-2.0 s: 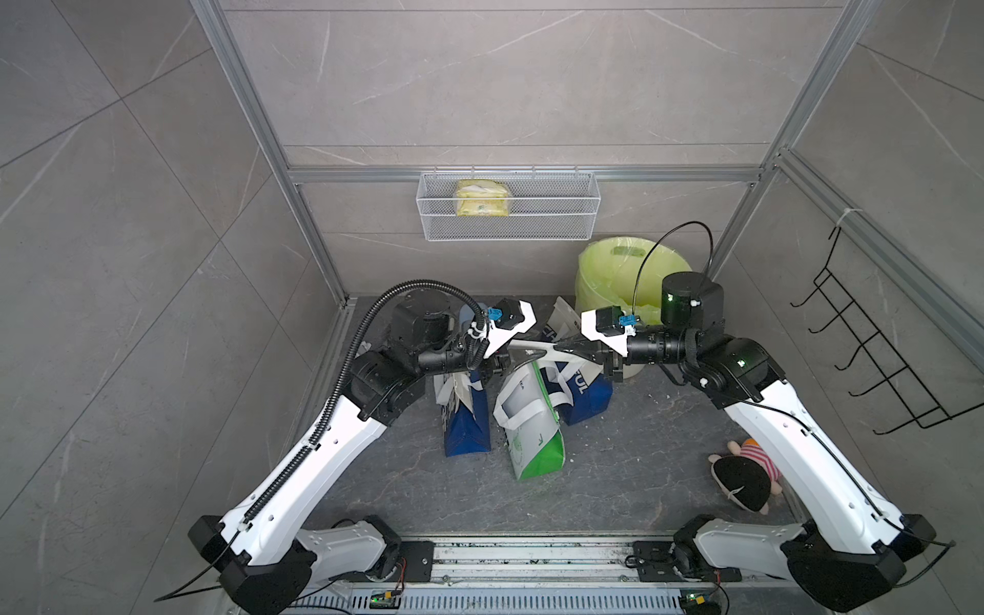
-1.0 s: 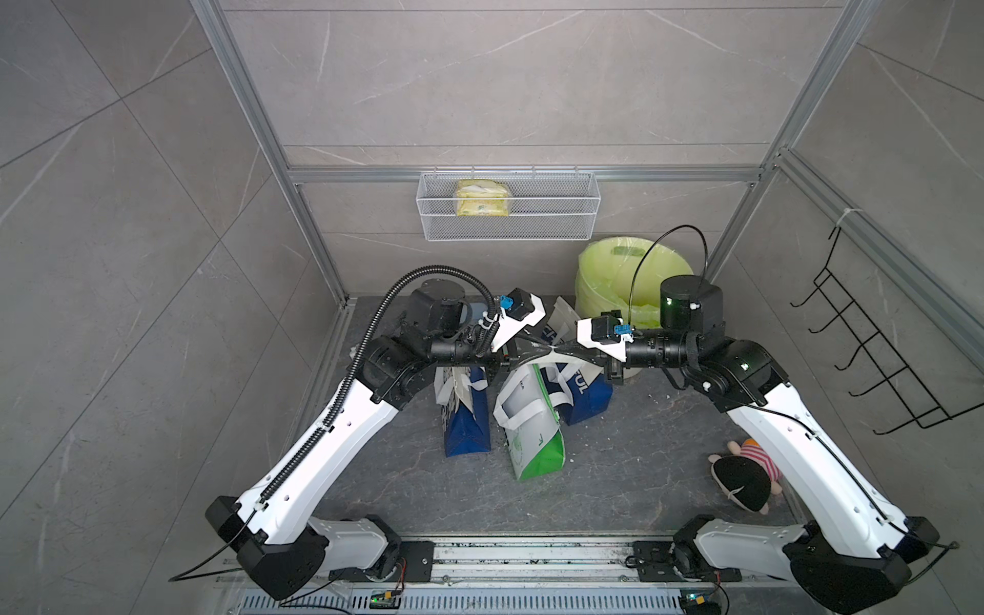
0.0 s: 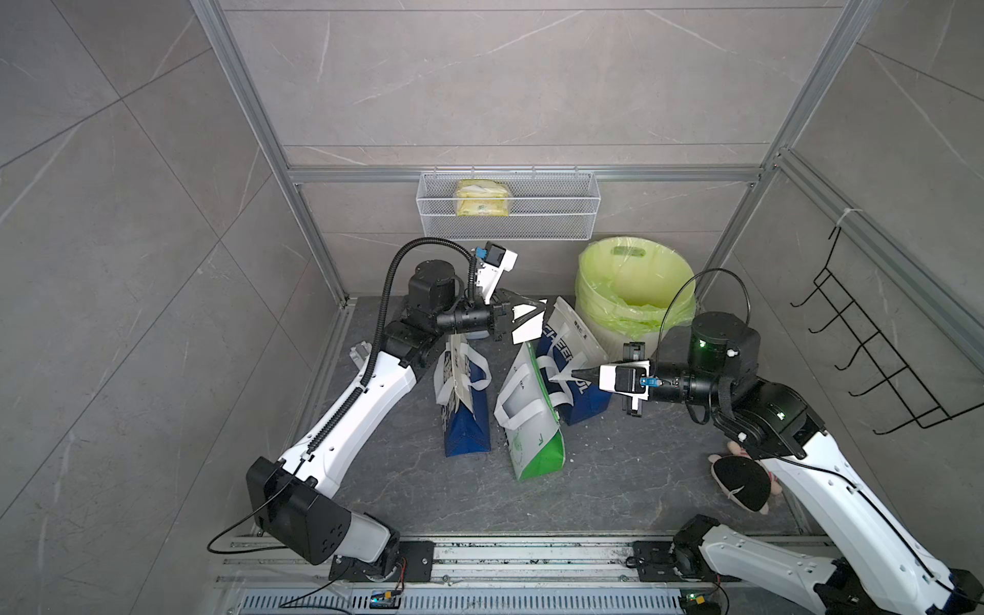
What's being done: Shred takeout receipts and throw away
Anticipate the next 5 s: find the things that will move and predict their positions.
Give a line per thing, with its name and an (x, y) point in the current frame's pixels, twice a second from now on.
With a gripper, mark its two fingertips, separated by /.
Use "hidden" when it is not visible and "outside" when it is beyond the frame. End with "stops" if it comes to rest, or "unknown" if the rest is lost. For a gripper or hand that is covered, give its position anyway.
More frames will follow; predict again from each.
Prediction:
white paper receipt: (573, 374) (572, 355) (552, 308) (546, 301) (543, 305) (542, 304) (541, 301) (541, 301) (543, 300) (546, 300) (553, 295)
torn white receipt piece: (527, 321) (514, 298) (516, 293) (518, 292) (522, 292) (525, 291) (528, 291) (531, 291) (534, 292) (539, 292) (546, 286)
robot's left gripper: (542, 306)/(542, 306) (517, 279)/(518, 279) (518, 271)/(518, 271) (518, 274)/(518, 274) (522, 275)/(521, 273) (525, 276)/(524, 274) (529, 277)/(529, 275) (535, 274)/(535, 272) (540, 277)/(539, 274) (544, 275)/(544, 275) (553, 266)/(553, 266)
robot's right gripper: (572, 373)/(572, 373) (573, 340)/(573, 340) (555, 281)/(555, 281) (559, 280)/(559, 280) (553, 288)/(554, 288) (550, 288)/(550, 288) (549, 283)/(549, 284) (548, 284)/(548, 284) (548, 280)/(549, 280) (549, 274)/(570, 283) (569, 286)/(580, 284)

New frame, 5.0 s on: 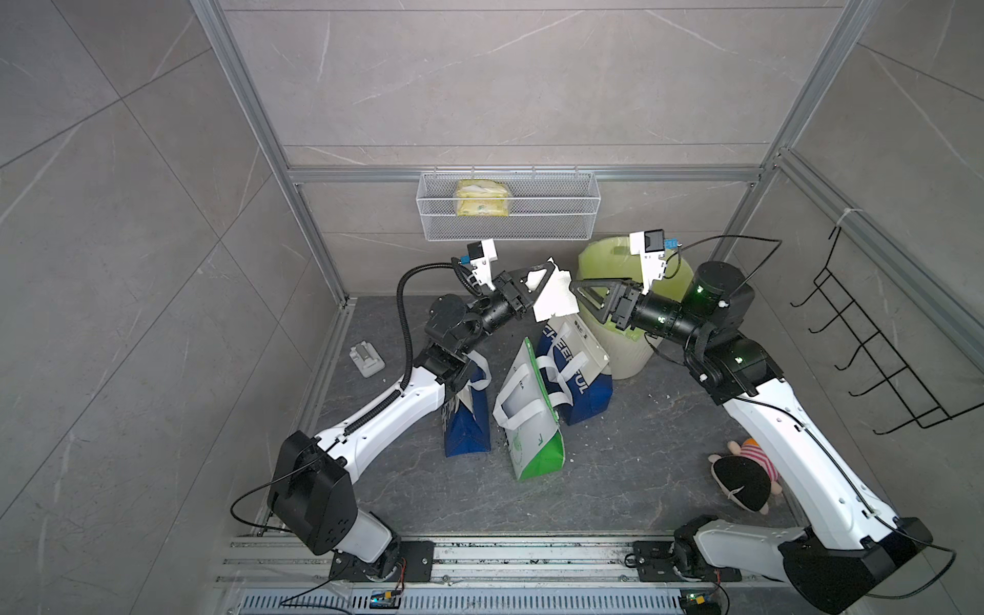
white paper receipt: (553, 295) (553, 292) (567, 297) (570, 318) (570, 333) (572, 338) (576, 340) (582, 337) (587, 333) (589, 323) (637, 277)
torn white receipt piece: (546, 286) (547, 284) (561, 288) (565, 312) (563, 329) (564, 335) (571, 328) (568, 317) (564, 305) (570, 291) (615, 284)
robot's left gripper: (553, 265)/(553, 265) (557, 264)/(557, 264) (556, 283)/(566, 286) (539, 284)/(555, 318) (570, 320)/(578, 351) (573, 331)/(576, 342) (578, 338)/(578, 339) (585, 329)/(585, 329) (561, 288)/(561, 289) (571, 277)/(571, 277) (614, 268)/(614, 268)
robot's right gripper: (571, 284)/(582, 282) (561, 292)/(564, 291) (575, 294)/(575, 294) (581, 320)/(581, 320) (577, 331)/(578, 330) (580, 333)/(580, 332) (581, 338)/(582, 338) (588, 337)/(588, 337) (594, 354)/(594, 354) (599, 322)/(599, 321) (647, 269)/(648, 269)

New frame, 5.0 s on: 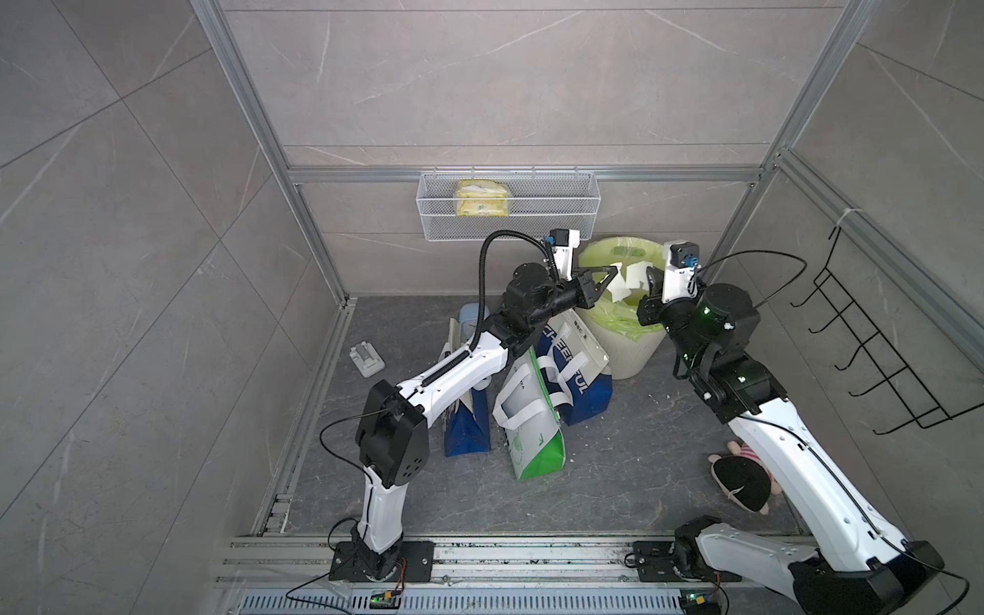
robot's left gripper: (614, 268)/(614, 268) (615, 266)/(628, 265) (599, 268)/(627, 270) (462, 276)/(514, 287) (367, 378)/(411, 369) (367, 392)/(406, 384) stops
robot's right gripper: (647, 269)/(648, 269) (648, 265)/(671, 268) (654, 270)/(683, 273) (651, 322)/(694, 327) (638, 371)/(679, 374) (627, 389)/(665, 390) (621, 380)/(659, 380) (621, 376)/(659, 377) (621, 377)/(659, 377) (621, 376)/(659, 377) (628, 368)/(668, 370)

